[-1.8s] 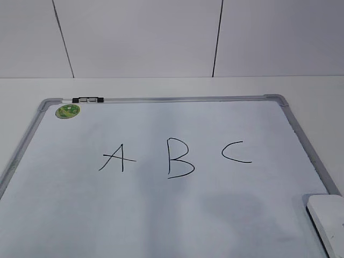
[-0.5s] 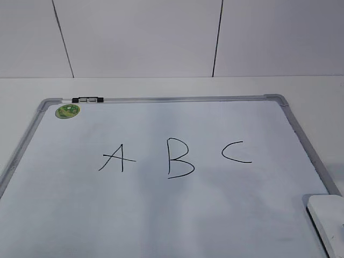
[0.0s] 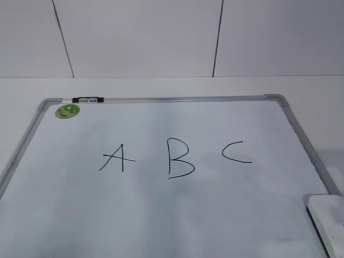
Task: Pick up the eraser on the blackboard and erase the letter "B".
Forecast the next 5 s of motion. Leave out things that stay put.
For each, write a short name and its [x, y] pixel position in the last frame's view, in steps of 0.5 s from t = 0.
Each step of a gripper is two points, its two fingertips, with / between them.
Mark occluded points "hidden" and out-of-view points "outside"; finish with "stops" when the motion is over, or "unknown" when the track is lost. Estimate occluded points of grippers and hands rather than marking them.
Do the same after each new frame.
robot's left gripper: outside outside outside/[11, 122] [19, 145]/[31, 145] [32, 151]/[44, 152] [37, 152]/[48, 153] [36, 154]/[48, 154] [29, 153]/[41, 153] [26, 153]/[38, 153] [32, 153]/[39, 153] [36, 153]/[37, 153]

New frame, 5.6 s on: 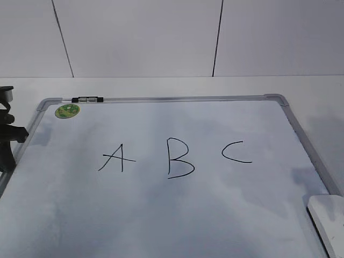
white eraser: [335, 228] [335, 228] [335, 228] [335, 228] [335, 229] [336, 230] [333, 225] [308, 190] [259, 162] [207, 151] [195, 157]
robot's right gripper: outside [338, 235]/outside [326, 235]/outside [323, 243]/outside [325, 245]/outside [329, 250]/outside [331, 250]/outside [311, 216]/[343, 214] [239, 156]/[266, 151] [183, 145]/[208, 137] [177, 164]/[200, 155]

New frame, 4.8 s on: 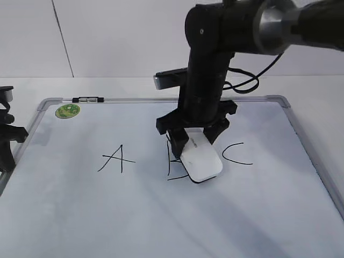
white eraser: [195, 153] [194, 160] [189, 163] [169, 172] [170, 172] [173, 163] [186, 148] [190, 143] [183, 145] [165, 150] [163, 150]
robot's left gripper: [36, 154]/[37, 154] [35, 154]/[36, 154] [33, 155]/[35, 155] [31, 157]/[32, 157] stops
robot's right gripper: [178, 153]/[202, 145] [177, 170]/[200, 160] [169, 175]/[191, 163] [148, 185]/[170, 170] [150, 182]/[173, 168] [157, 171]/[181, 164] [175, 146]/[197, 141] [174, 148]/[197, 143] [162, 153]/[184, 143] [142, 161]/[164, 149] [140, 161]/[162, 150]

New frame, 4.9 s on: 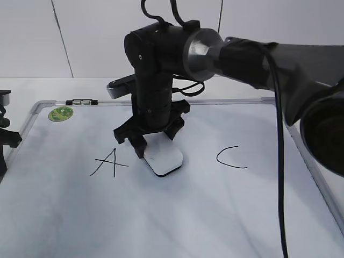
white eraser: [159, 153] [174, 141] [190, 128] [205, 116] [257, 92] [307, 126] [309, 139] [305, 149] [300, 153] stops
robot's right gripper: [138, 163]/[160, 150] [154, 147]/[177, 143] [165, 136]/[187, 133] [189, 116]/[211, 110] [236, 91]/[263, 86] [285, 126]/[317, 120] [285, 138]/[316, 133] [282, 146]/[310, 146] [282, 155]/[308, 154] [280, 153]/[307, 153] [276, 142]/[310, 142]

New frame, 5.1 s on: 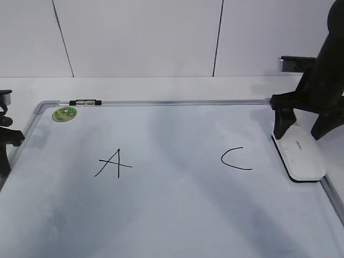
robot's left gripper: [33, 158]/[34, 158] [33, 158]/[34, 158] [28, 151]/[38, 152] [23, 141]/[33, 141] [1, 128]/[13, 129] outside outside outside stops
robot's right gripper: [278, 139]/[312, 139] [284, 128]/[316, 127] [287, 115]/[317, 115] [305, 77]/[338, 77] outside outside outside outside stops

